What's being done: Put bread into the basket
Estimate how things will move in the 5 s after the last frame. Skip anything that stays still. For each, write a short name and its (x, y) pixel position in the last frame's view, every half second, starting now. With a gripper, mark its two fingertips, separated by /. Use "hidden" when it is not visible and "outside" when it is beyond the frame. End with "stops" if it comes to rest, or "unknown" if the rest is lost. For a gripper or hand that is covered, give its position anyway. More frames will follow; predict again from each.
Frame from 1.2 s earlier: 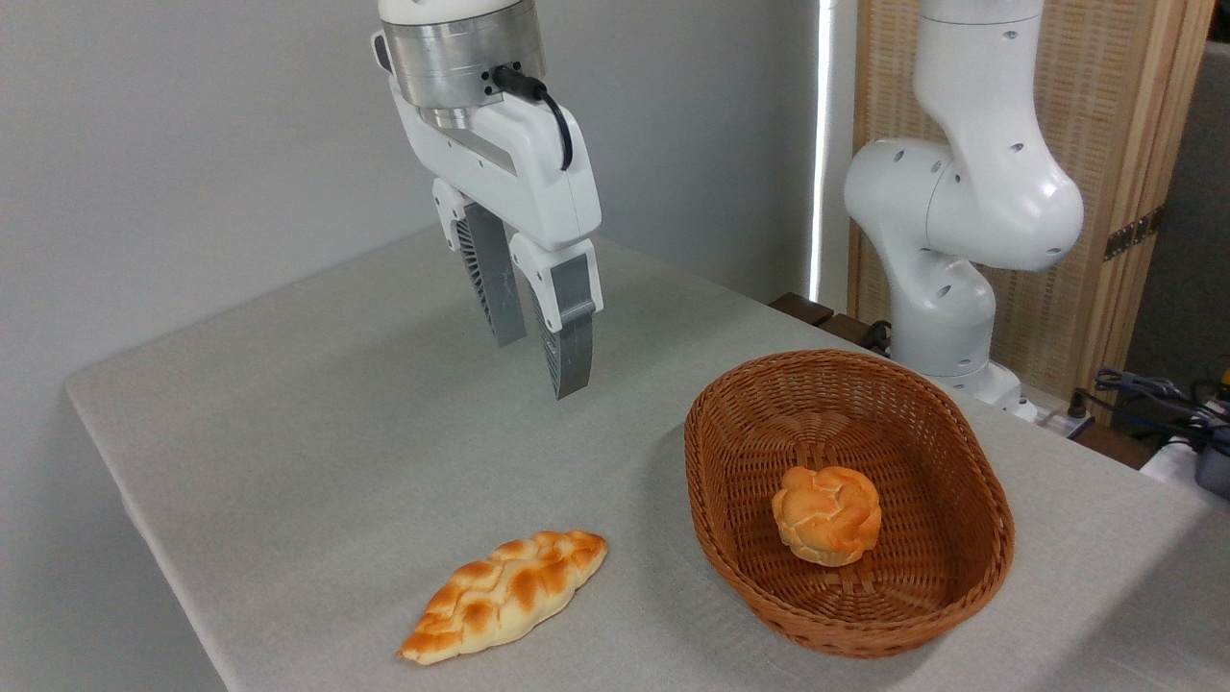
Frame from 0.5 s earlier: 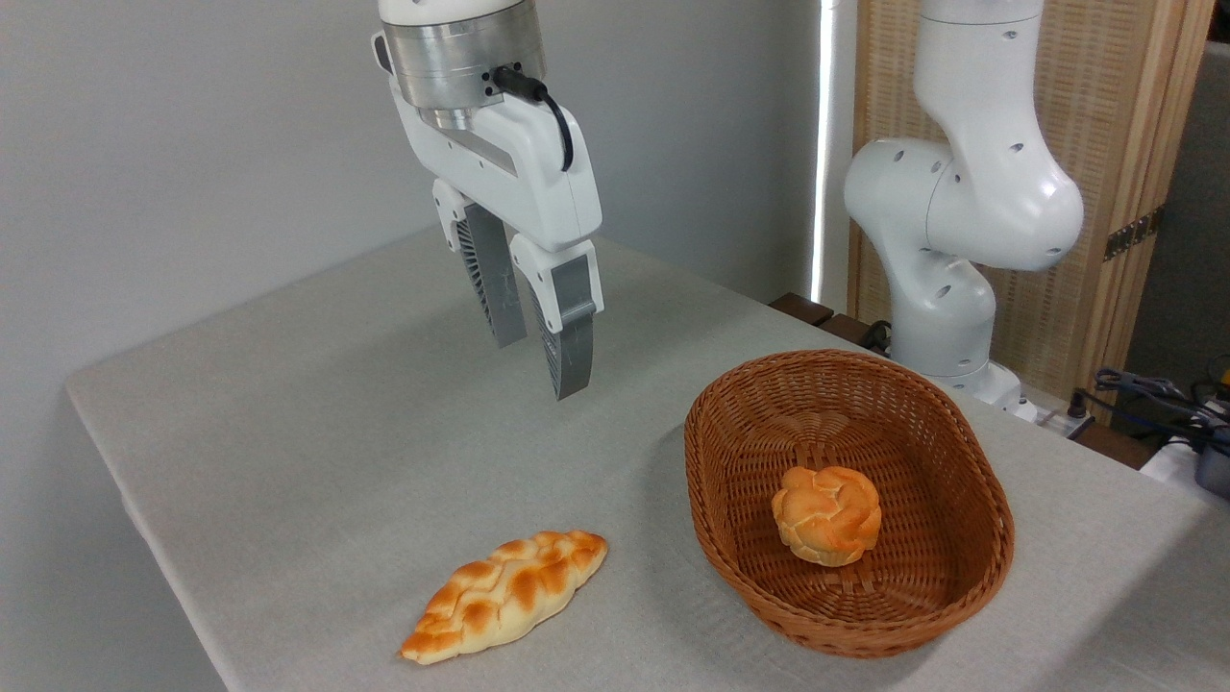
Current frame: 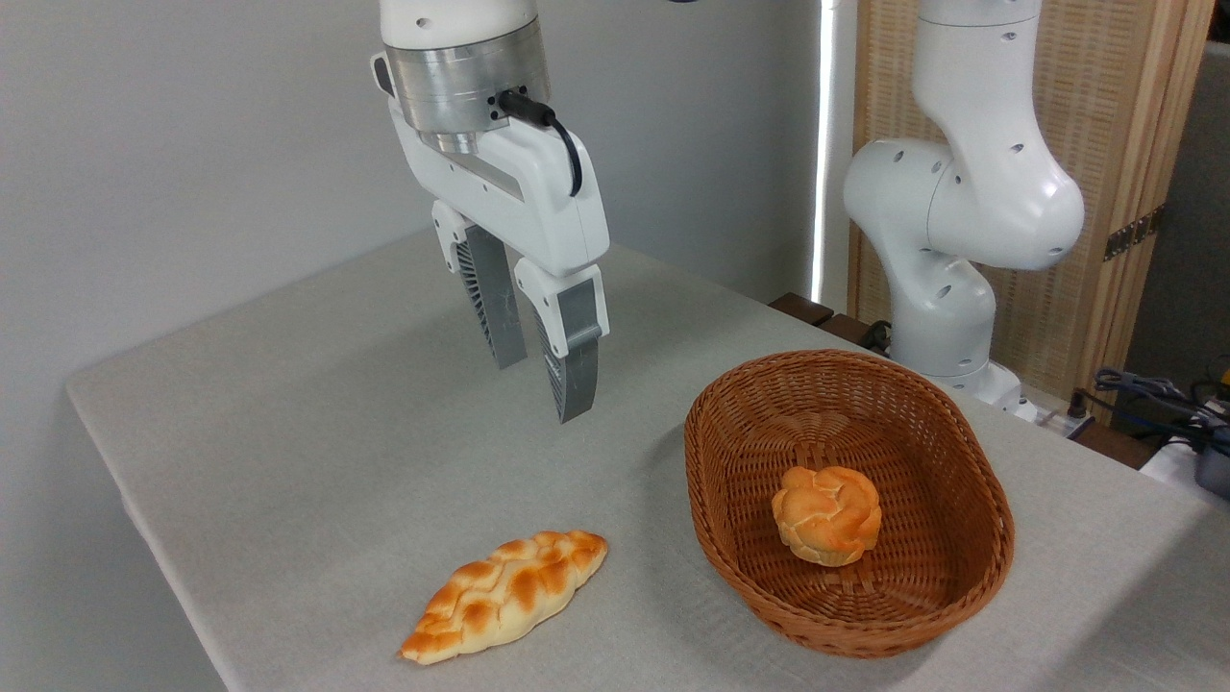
long braided bread: (505, 596) (505, 596) (505, 596) (505, 596) (505, 596) (505, 596) (505, 596) (502, 594) (494, 588) (502, 548) (589, 416)
robot gripper: (511, 363)/(575, 415) (511, 398)/(573, 454) (495, 449)/(553, 508) (489, 483)/(544, 542) (483, 518)/(531, 579) (497, 531)/(543, 592) (500, 548)/(545, 609) (489, 561)/(531, 619) (481, 565)/(512, 609) (500, 532)/(510, 550) (587, 401)/(599, 418)

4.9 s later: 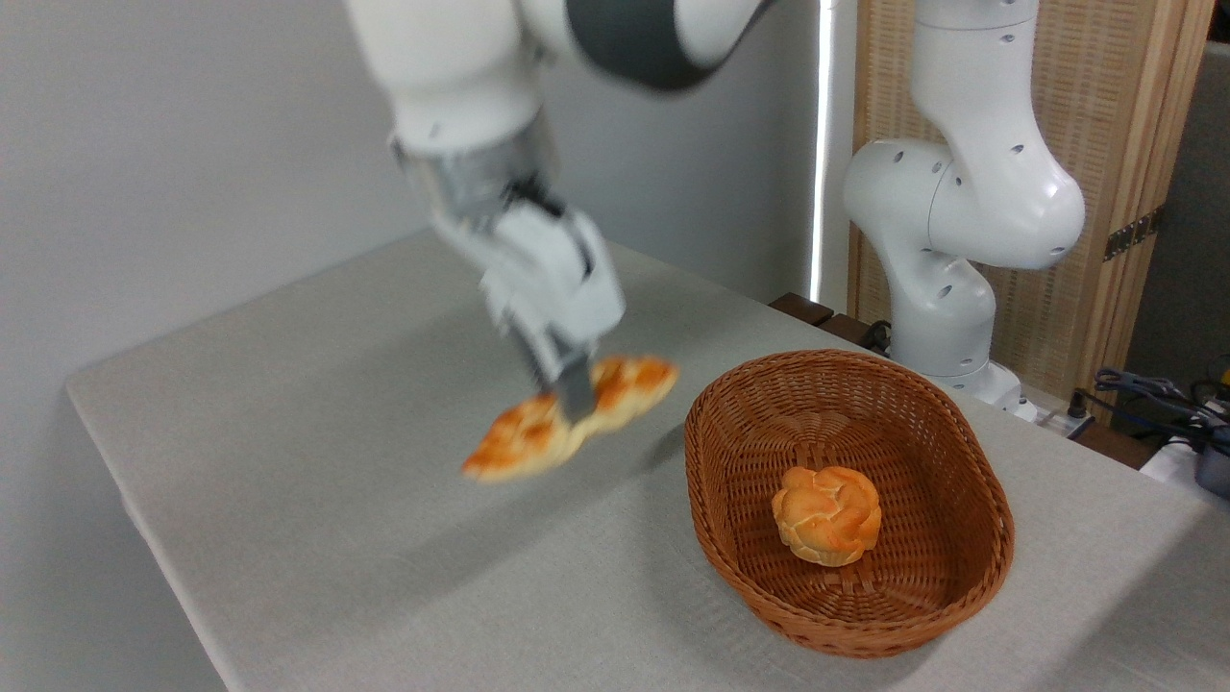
long braided bread: (571, 417) (664, 409) (757, 401) (819, 403) (824, 408) (838, 415) stops
robot gripper: (569, 402)/(580, 419) (661, 397)/(672, 414) (752, 391)/(764, 409) (812, 393)/(825, 413) (804, 387)/(830, 424) (770, 374)/(815, 431) (654, 341)/(712, 394) (582, 336)/(648, 386) (522, 338)/(593, 385) (496, 336)/(563, 381) (498, 339)/(565, 383)

